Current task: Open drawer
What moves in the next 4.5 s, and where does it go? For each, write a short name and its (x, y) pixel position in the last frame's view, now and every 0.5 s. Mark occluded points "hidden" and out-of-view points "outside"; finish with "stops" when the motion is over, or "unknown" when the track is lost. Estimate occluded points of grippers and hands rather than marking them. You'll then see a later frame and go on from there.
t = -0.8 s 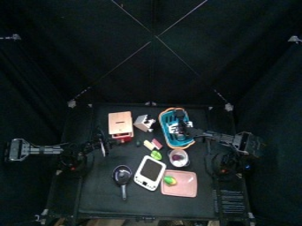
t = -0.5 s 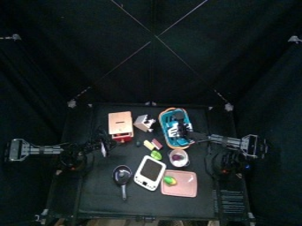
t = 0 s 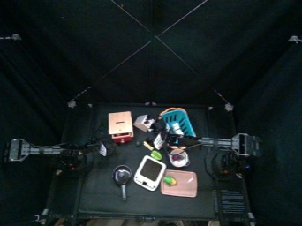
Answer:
red wooden drawer: (122, 134) (122, 134) (122, 134) (122, 133) (122, 133) (122, 133) (122, 136) (122, 142) (123, 144) (123, 144)
robot's left gripper: (116, 146) (120, 145) (125, 144) (124, 142) (123, 140) (123, 141) (123, 146) (123, 154) stops
robot's right gripper: (151, 135) (137, 123) (130, 118) (125, 118) (125, 120) (125, 123) (125, 124) stops

